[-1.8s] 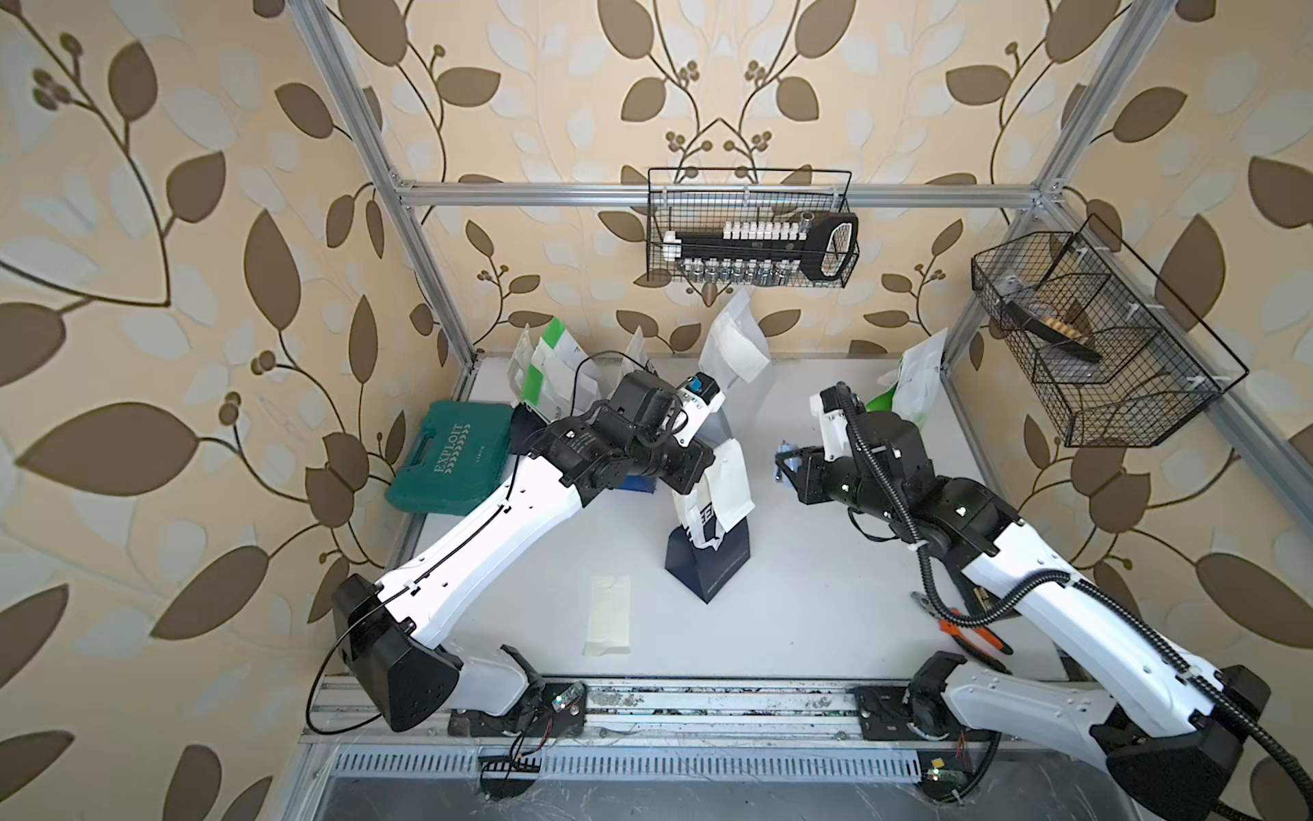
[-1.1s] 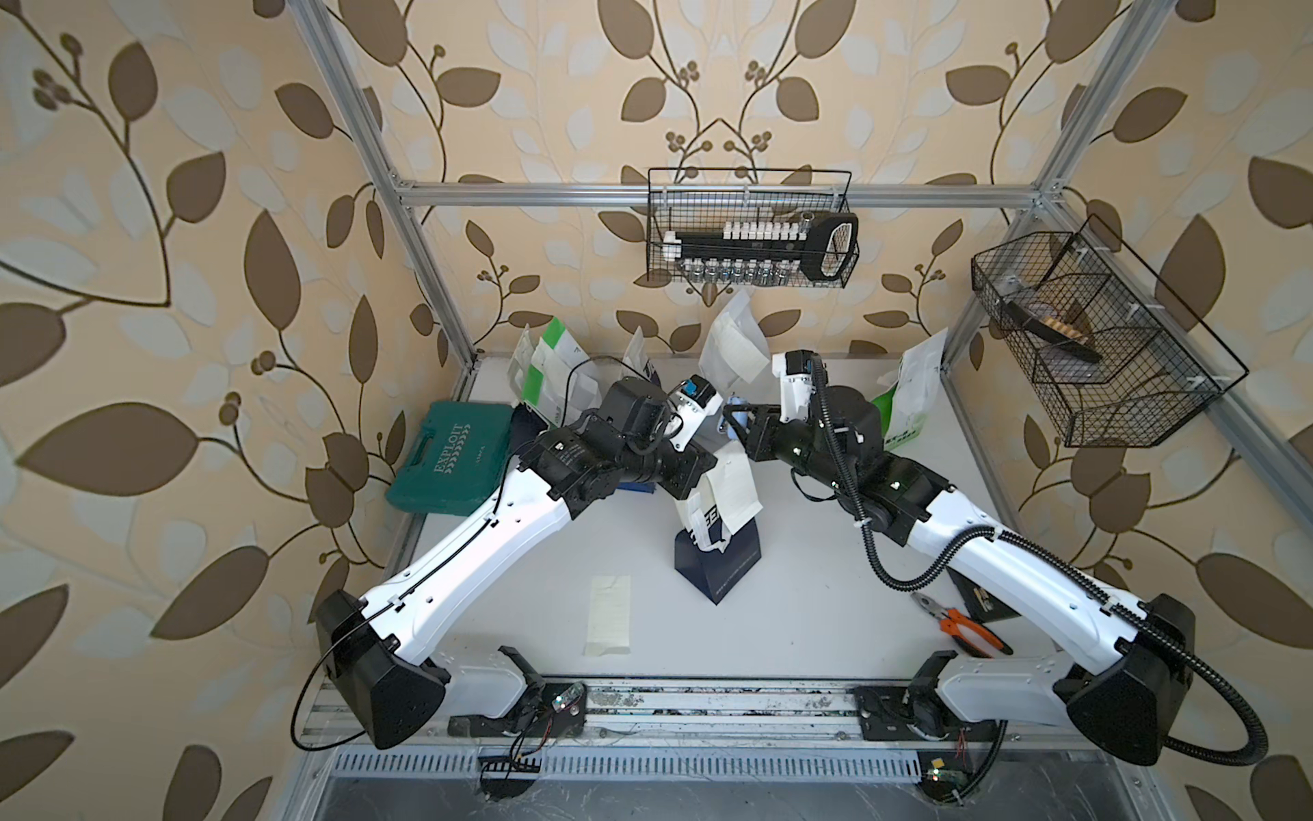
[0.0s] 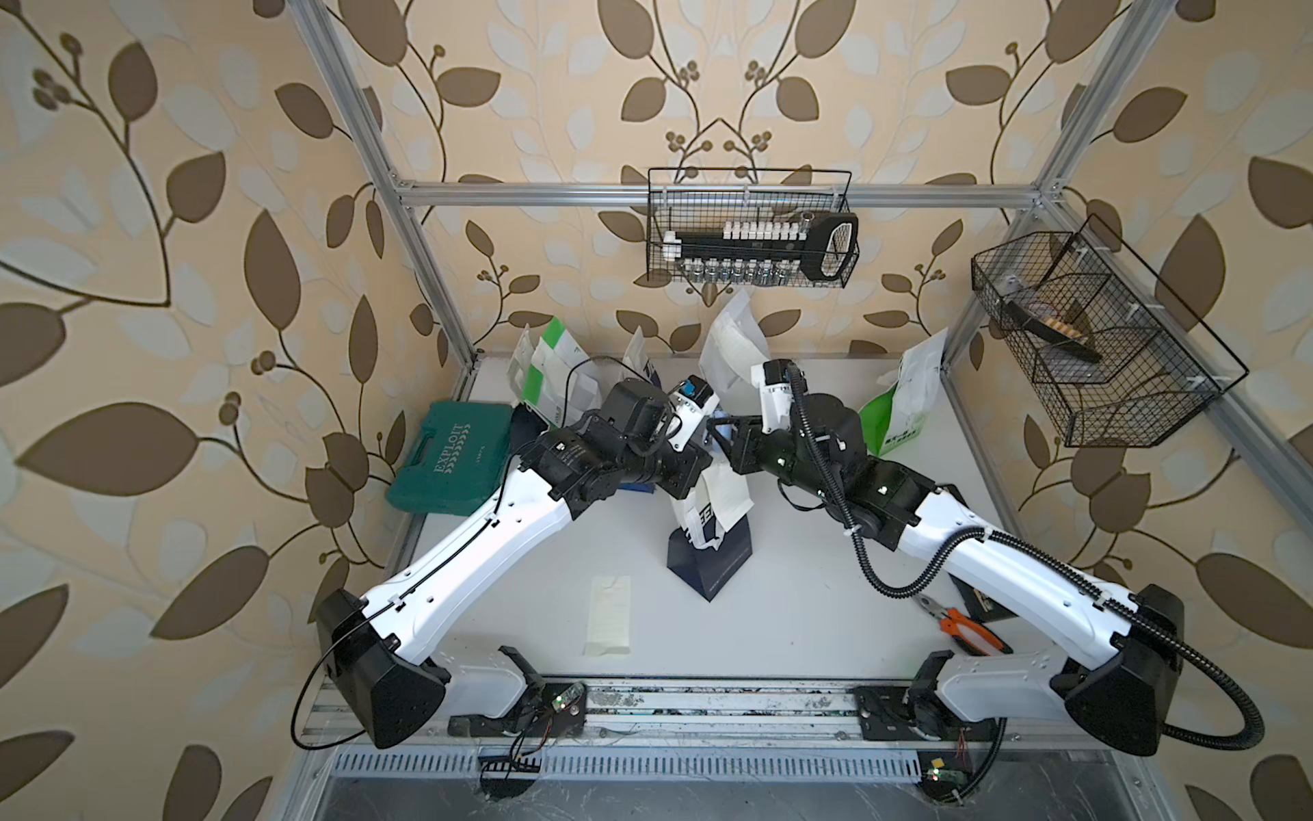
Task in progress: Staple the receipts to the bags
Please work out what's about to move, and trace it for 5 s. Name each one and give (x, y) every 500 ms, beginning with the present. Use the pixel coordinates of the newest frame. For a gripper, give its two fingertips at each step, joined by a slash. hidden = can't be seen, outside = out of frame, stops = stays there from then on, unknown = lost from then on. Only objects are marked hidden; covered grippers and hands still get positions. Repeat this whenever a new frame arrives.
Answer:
navy and white bag: (708, 532) (712, 532) (710, 534) (725, 542) (737, 572) (744, 584) (745, 583) (745, 579) (743, 557) (739, 546) (735, 537)
white paper receipt: (726, 495) (728, 493) (728, 499) (740, 511) (754, 544) (760, 555) (761, 553) (761, 549) (761, 523) (753, 512) (749, 504)
small blue stapler: (720, 431) (724, 433) (724, 443) (734, 462) (746, 492) (751, 503) (751, 499) (751, 494) (749, 473) (749, 465) (759, 448)
robot's left gripper: (707, 460)/(708, 461) (708, 457)/(709, 457) (705, 466)/(707, 467) (715, 473)/(716, 474) (723, 504)/(724, 506) (726, 512)/(726, 513) (727, 512)/(727, 513) (727, 507)/(727, 508) (727, 486)/(727, 487) (724, 475)/(725, 476) (724, 473)/(725, 474)
robot's right gripper: (710, 423)/(720, 423) (715, 429)/(725, 427) (714, 441)/(725, 438) (729, 460)/(758, 444) (751, 507)/(768, 462) (741, 531)/(749, 482) (736, 525)/(737, 500) (739, 522)/(740, 497) (764, 475)/(783, 446) (735, 469)/(757, 450) (745, 449)/(757, 442)

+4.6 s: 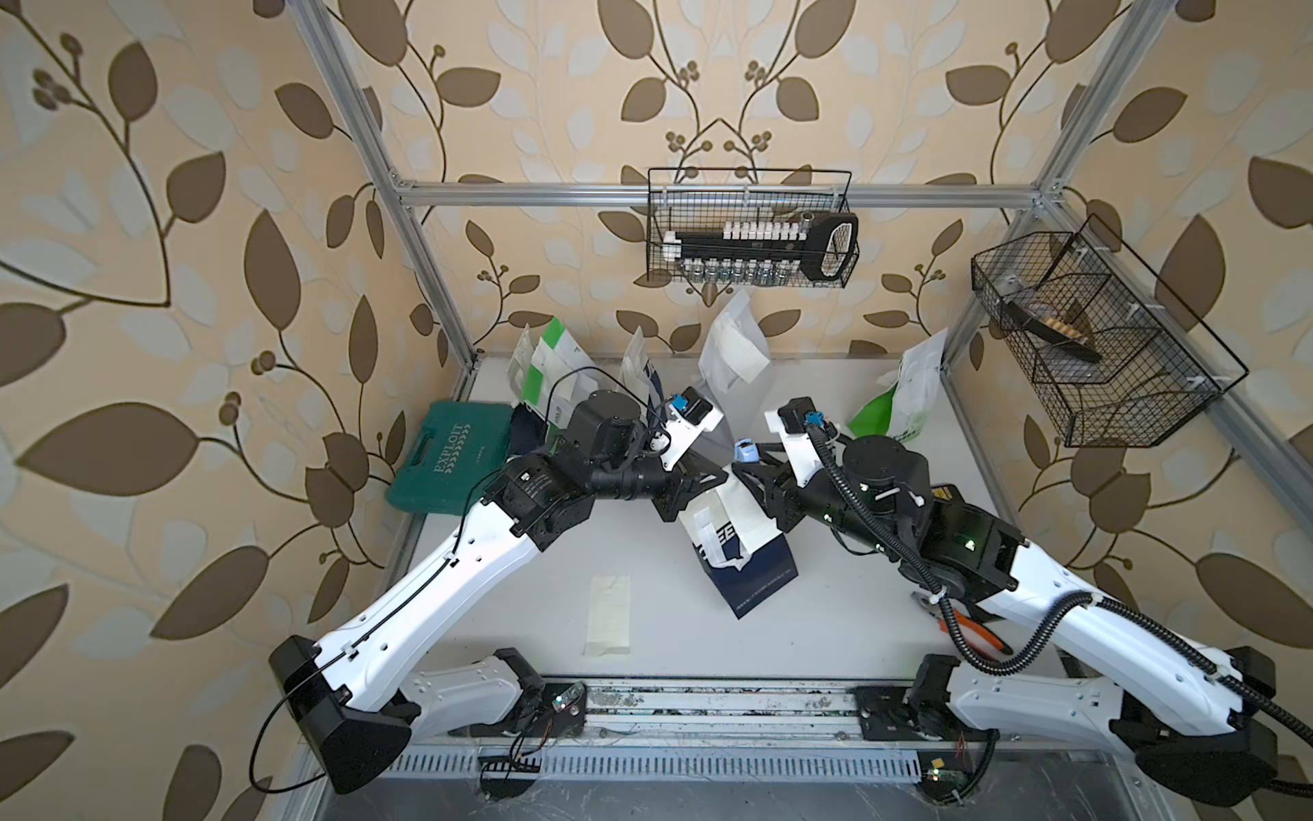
navy and white bag: (739, 544) (735, 534) (749, 490) (766, 435) stops
white paper receipt: (751, 511) (749, 501) (766, 455) (785, 401) (789, 387) stops
small blue stapler: (749, 464) (767, 442) (845, 429) (883, 454) (878, 479) (871, 517) (869, 552) (863, 584) (862, 603) stops
robot's left gripper: (724, 475)/(725, 476) (724, 472)/(725, 473) (739, 425)/(740, 426) (769, 379)/(770, 380) (768, 363)/(787, 373) (781, 350)/(818, 368) (778, 367)/(815, 390) (709, 335)/(757, 367) (698, 333)/(749, 366) (690, 341)/(742, 373) (688, 339)/(740, 373)
robot's right gripper: (733, 467)/(754, 450) (753, 440)/(765, 434) (854, 424)/(868, 424) (876, 456)/(890, 456) (863, 477)/(877, 477) (872, 508)/(884, 509) (864, 545)/(876, 549) (857, 599)/(870, 603) (849, 595)/(877, 605) (899, 417)/(939, 438) (898, 355)/(935, 375)

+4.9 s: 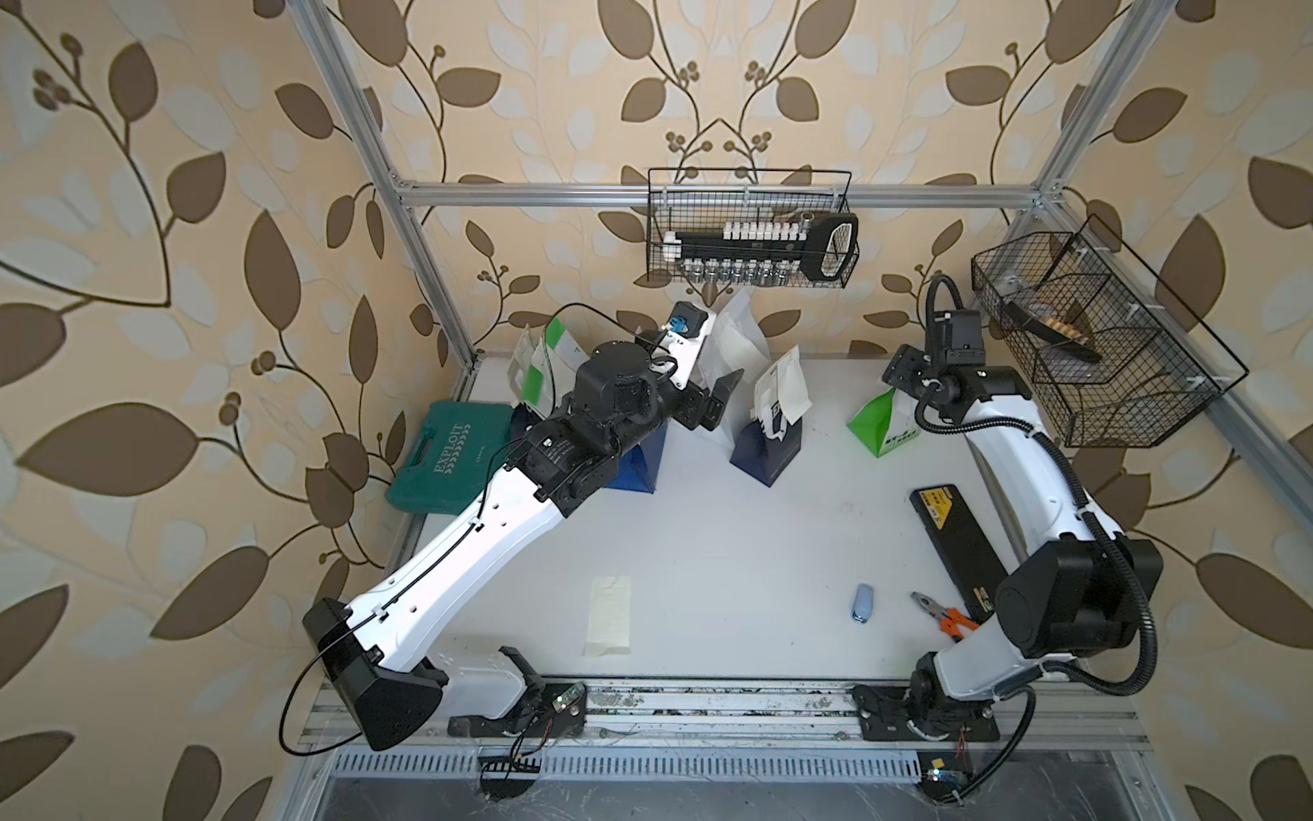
green and white bag: (899, 400) (900, 403) (902, 405) (904, 422) (888, 478) (824, 550) (755, 588) (714, 596) (712, 584) (720, 566) (708, 535)
robot's left gripper: (687, 338)/(740, 373) (690, 340)/(742, 376) (693, 343)/(744, 379) (693, 350)/(744, 383) (677, 371)/(727, 409) (678, 410)/(719, 456) (708, 460)/(726, 519) (721, 492)/(728, 530) (720, 500)/(724, 519) (720, 502)/(721, 504) (716, 477)/(717, 478)
robot's right gripper: (896, 366)/(935, 386) (907, 340)/(930, 354) (924, 357)/(926, 358) (951, 367)/(953, 368) (928, 442)/(931, 443) (868, 512)/(870, 512) (771, 545)/(771, 543) (741, 543)/(740, 540) (749, 519)/(748, 516) (757, 512)/(757, 510) (770, 465)/(787, 434)

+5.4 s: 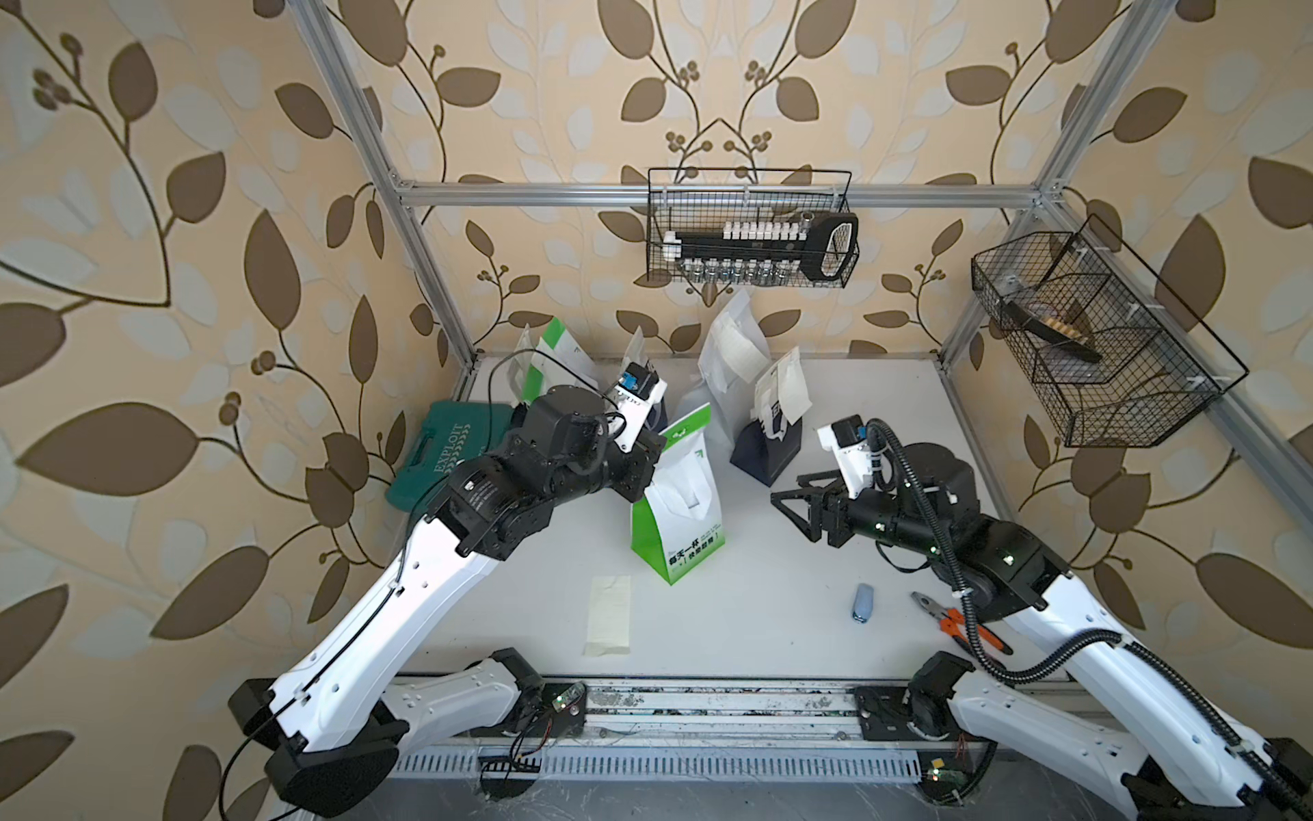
green and white bag: (679, 497) (585, 452) (560, 433) (560, 433) (568, 439) (672, 510) (706, 540) (717, 552) stops
white paper receipt: (607, 614) (607, 614) (607, 614) (607, 619) (640, 626) (736, 578) (752, 558) (755, 545) (752, 542) (751, 527) (739, 534)
robot's left gripper: (662, 441)/(663, 442) (558, 417)/(560, 417) (518, 413)/(521, 413) (519, 412)/(521, 412) (527, 414)/(530, 414) (656, 457)/(657, 458) (706, 492)/(707, 493) (705, 496)/(706, 498) (695, 480)/(706, 495) (708, 473)/(719, 489) (707, 479)/(717, 494)
robot's right gripper: (772, 497)/(798, 482) (665, 588)/(695, 567) (615, 593)/(642, 575) (611, 593)/(623, 583) (636, 595)/(638, 593) (731, 555)/(732, 553) (773, 539)/(775, 537) (743, 525)/(744, 523) (759, 516)/(760, 514) (752, 502)/(753, 500) (738, 503)/(739, 502)

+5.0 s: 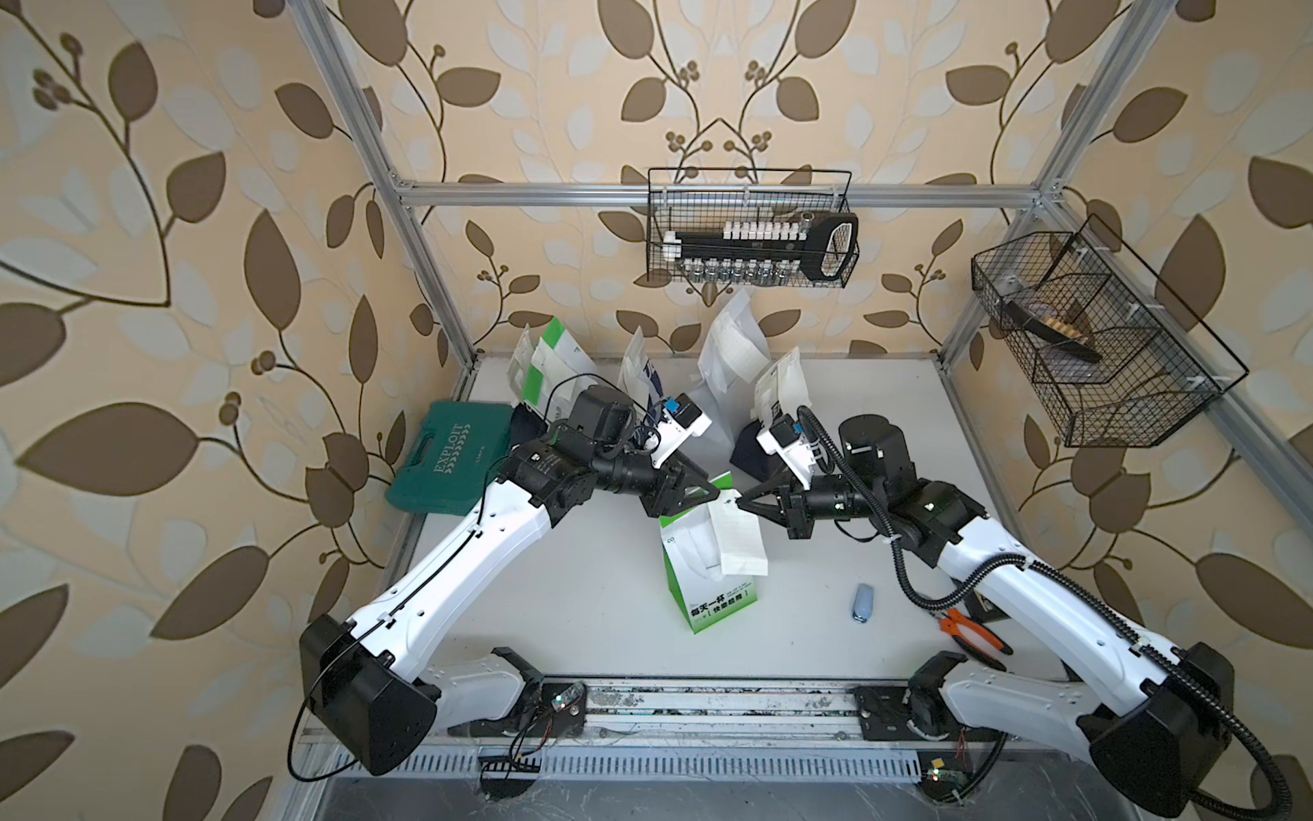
white paper receipt: (739, 534) (736, 529) (733, 525) (734, 523) (734, 523) (731, 526) (730, 526) (732, 527) (727, 516) stops
robot's right gripper: (738, 503)/(739, 502) (737, 492)/(737, 491) (735, 490)/(736, 488) (736, 486)/(737, 485) (736, 488)/(737, 487) (733, 491)/(734, 490) (731, 492)/(732, 491) (732, 490)/(734, 487) (800, 501)/(834, 506) (842, 578)/(879, 588) (859, 593)/(887, 603)

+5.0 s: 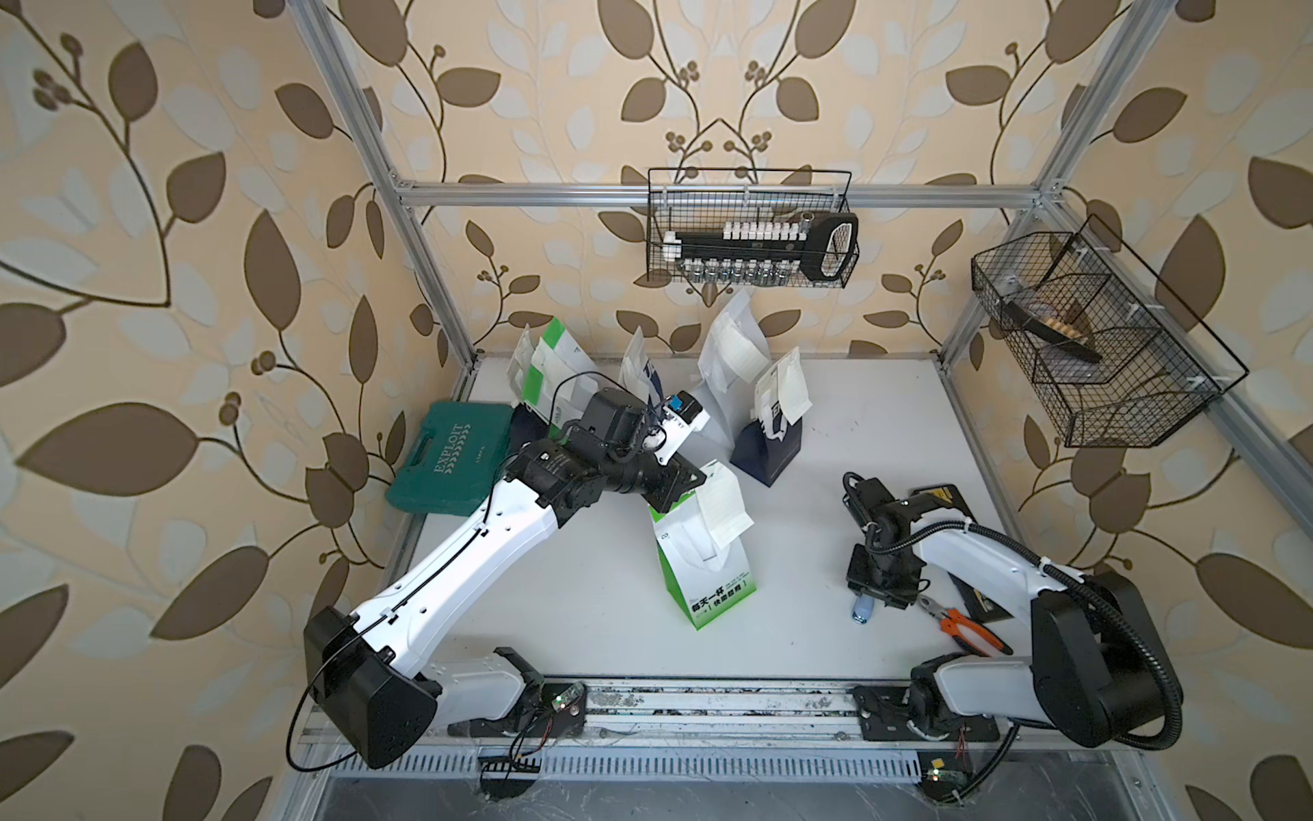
small blue stapler: (862, 603) (862, 603) (856, 603) (833, 530) (757, 448) (716, 439) (707, 445) (706, 445) (706, 443) (714, 429) (713, 433)
robot's right gripper: (859, 593)/(886, 603) (851, 590)/(871, 599) (850, 596)/(862, 601) (833, 526)/(844, 530) (751, 422)/(761, 422) (702, 427)/(712, 426) (701, 431)/(711, 430) (699, 438)/(709, 436) (700, 439)/(710, 435) (706, 426)/(717, 422) (704, 431)/(715, 425)

